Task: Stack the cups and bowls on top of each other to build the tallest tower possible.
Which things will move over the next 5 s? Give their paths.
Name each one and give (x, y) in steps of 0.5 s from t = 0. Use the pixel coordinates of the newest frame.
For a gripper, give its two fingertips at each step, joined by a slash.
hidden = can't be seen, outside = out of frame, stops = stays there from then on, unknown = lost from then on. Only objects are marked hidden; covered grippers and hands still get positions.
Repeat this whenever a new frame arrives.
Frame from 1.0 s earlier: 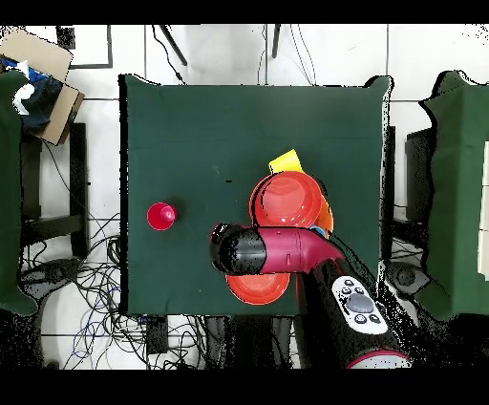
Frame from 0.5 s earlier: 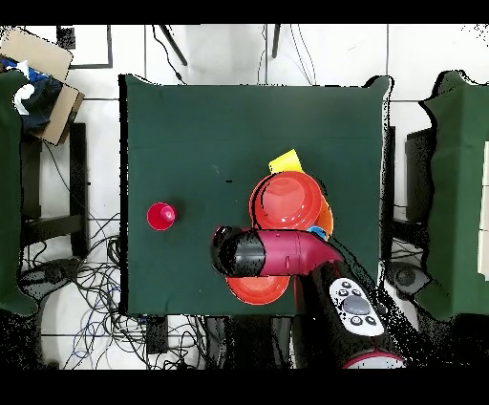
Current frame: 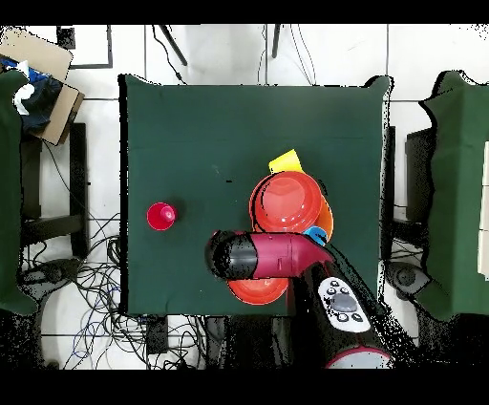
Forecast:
red plate: (258, 273) (258, 273) (258, 272) (258, 271) (255, 269) (248, 257) (239, 250) (229, 247) (226, 251) (227, 255) hidden
red plate: (286, 206) (286, 206) (286, 206) (286, 206) (286, 206) (286, 204) (287, 197) stops
gripper: (228, 239)/(242, 244) (223, 243)/(237, 248) (225, 244)/(238, 249) (235, 247)/(235, 247) (234, 246)/(234, 246) (222, 240)/(222, 240) (211, 235)/(211, 235) (199, 234)/(199, 234) (196, 235)/(196, 235) (195, 242)/(195, 242) (215, 216)/(215, 216)

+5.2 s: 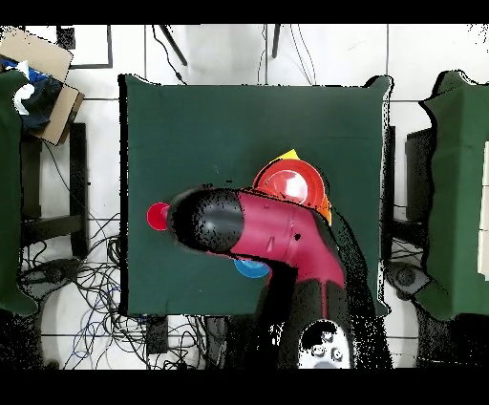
red plate: (288, 194) (288, 194) (288, 194) (288, 193) (288, 192) (287, 189) (269, 138) (263, 115) stops
large orange bowl: (293, 219) (293, 219) (293, 219) (293, 219) hidden hidden (282, 192) (251, 186) stops
blue cup: hidden hidden hidden (314, 235) hidden hidden (301, 183) (253, 164) (236, 167) stops
yellow cup: (286, 166) (286, 166) (286, 166) (286, 166) (286, 166) (286, 166) (286, 164) (284, 153) (285, 156) stops
small red bowl: hidden hidden hidden hidden hidden hidden (268, 178) (222, 173) (203, 171) stops
gripper: (227, 203)/(227, 203) (238, 181)/(238, 181) (235, 173)/(235, 173) (246, 174)/(246, 174) (270, 188)/(270, 188) (274, 192)/(284, 200) (269, 190)/(285, 202) (264, 189)/(280, 201) (239, 167)/(255, 176) (202, 168)/(218, 175) (194, 176)/(211, 182)

